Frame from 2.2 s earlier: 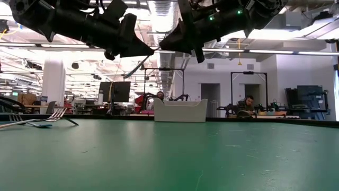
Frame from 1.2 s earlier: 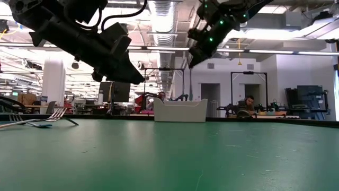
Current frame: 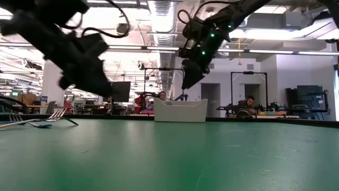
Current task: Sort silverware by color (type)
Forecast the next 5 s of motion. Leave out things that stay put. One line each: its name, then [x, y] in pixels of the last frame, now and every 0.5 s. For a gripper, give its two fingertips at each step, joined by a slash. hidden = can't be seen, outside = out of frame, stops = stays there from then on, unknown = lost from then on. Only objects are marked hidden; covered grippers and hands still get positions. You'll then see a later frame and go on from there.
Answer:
orange-handled fork: [29, 121] [29, 121] [29, 121] [33, 121] [32, 121] [32, 121] [54, 110] [77, 98] [110, 87] [146, 77] [157, 69]
blue-handled fork: [30, 123] [30, 123] [30, 123] [30, 123] [27, 123] [24, 124] stops
robot's left gripper: [112, 96]/[115, 94] [66, 96]/[71, 94] [43, 119]/[55, 121] [57, 120]/[63, 122] [54, 113]/[56, 114] [31, 123]/[37, 127] [36, 128]/[36, 129] [79, 100]/[79, 100] [138, 71]/[138, 71] [162, 59]/[162, 59] [171, 53]/[171, 53]
robot's right gripper: [182, 87]/[187, 86] [178, 86]/[182, 89] [171, 83]/[174, 87] [172, 83]/[175, 88] [172, 83]/[175, 87] [172, 83]/[175, 87] [172, 82]/[175, 87] [173, 71]/[176, 81] [171, 47]/[172, 62] [168, 42]/[173, 54] [174, 49]/[174, 50]

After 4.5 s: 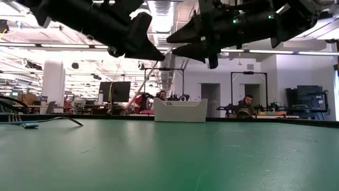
orange-handled fork: [148, 76] [158, 69] [206, 79] [313, 72] hidden hidden hidden hidden hidden hidden hidden
robot's left gripper: [163, 59]/[163, 58] [171, 54]/[171, 54] [165, 68]/[167, 69] [160, 79]/[161, 81] [159, 85]/[161, 86] [158, 86]/[160, 87] [162, 82]/[165, 82] [154, 61]/[155, 60] [54, 104]/[55, 105] [44, 123]/[43, 124] [47, 116]/[47, 116]
robot's right gripper: [168, 41]/[173, 53] [174, 50]/[175, 51] [200, 58]/[200, 58] [285, 41]/[285, 42] outside outside outside [316, 43]/[312, 48] [233, 41]/[236, 43] [230, 73]/[233, 72] [224, 59]/[228, 59]

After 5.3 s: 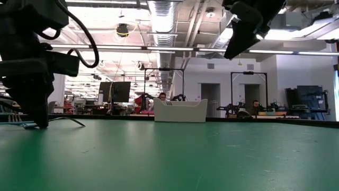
blue-handled fork: [42, 121] [65, 111] [119, 64] [131, 53] [130, 61] [151, 71] [177, 82] [187, 94] [186, 102] hidden hidden
robot's left gripper: [43, 130]/[42, 130] [87, 109]/[87, 109] [135, 53]/[135, 53] [140, 48]/[140, 48] [139, 50]/[139, 50] [124, 75]/[125, 76] [116, 83]/[118, 83] [114, 83]/[116, 84] [108, 88]/[110, 89] [66, 114]/[69, 115] [38, 116]/[39, 117]
robot's right gripper: [225, 59]/[228, 59] [199, 56]/[204, 59] [161, 33]/[167, 45] [147, 22]/[153, 39] [144, 38]/[144, 39] [159, 56]/[160, 56] [180, 65]/[180, 65] [183, 93]/[185, 93] [173, 77]/[181, 78] [176, 80]/[182, 80] [186, 100]/[192, 100]

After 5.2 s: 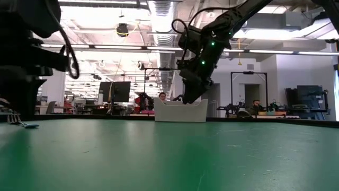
blue-handled fork: [22, 124] [23, 124] [26, 124] [37, 124] [61, 123] [80, 123] [80, 123] [85, 119] [100, 108] [120, 97] [140, 86]
robot's left gripper: [33, 115]/[30, 117] [23, 114]/[17, 116] [21, 124]/[15, 127] [38, 127]/[36, 128] [64, 120]/[63, 120] [76, 109]/[75, 110] [78, 121]/[72, 125] [76, 126]/[75, 126] [101, 104]/[100, 104] [119, 76]/[119, 76] [133, 88]/[133, 88]
robot's right gripper: [184, 103]/[190, 102] [169, 95]/[175, 96] [165, 92]/[170, 94] [163, 91]/[169, 93] [169, 74]/[173, 77] [180, 65]/[184, 70] [195, 63]/[198, 71] [197, 60]/[199, 68] [184, 64]/[187, 72] [164, 33]/[168, 47] [167, 41]/[172, 56]

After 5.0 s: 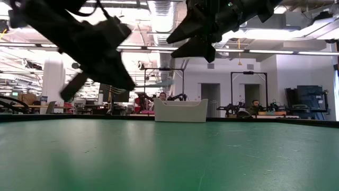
blue-handled fork: [140, 86] [167, 82] [169, 82] [175, 82] [181, 81] hidden hidden hidden [181, 110] stops
robot's left gripper: [133, 88]/[133, 88] [163, 80]/[163, 80] [162, 82]/[162, 82] [160, 74]/[159, 76] [130, 63]/[130, 64] [122, 52]/[122, 52] [117, 32]/[117, 31] [119, 26]/[119, 24] [117, 26]/[116, 24] [110, 19]/[110, 17] [100, 34]/[99, 32]
robot's right gripper: [167, 41]/[172, 56] [174, 75]/[179, 85] [175, 84]/[176, 86] [180, 88]/[180, 88] [181, 79]/[181, 79] [186, 84]/[188, 84] [188, 51]/[190, 57] [219, 13]/[219, 14] [230, 14]/[230, 14] [243, 22]/[242, 22] [257, 26]/[256, 26]

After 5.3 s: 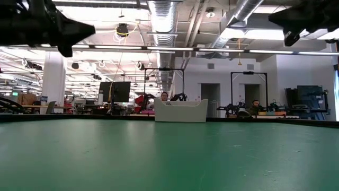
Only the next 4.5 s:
robot's left gripper: [95, 31]/[94, 29] [89, 31]/[88, 29] [89, 32]/[88, 30] [89, 30]/[88, 28] [89, 37]/[88, 35] [89, 42]/[88, 41] [90, 48]/[89, 47] stops
robot's right gripper: [270, 17]/[269, 18] [272, 31]/[271, 32] [270, 34]/[270, 34] [267, 40]/[267, 41] [267, 45]/[266, 45] [267, 48]/[266, 49] stops

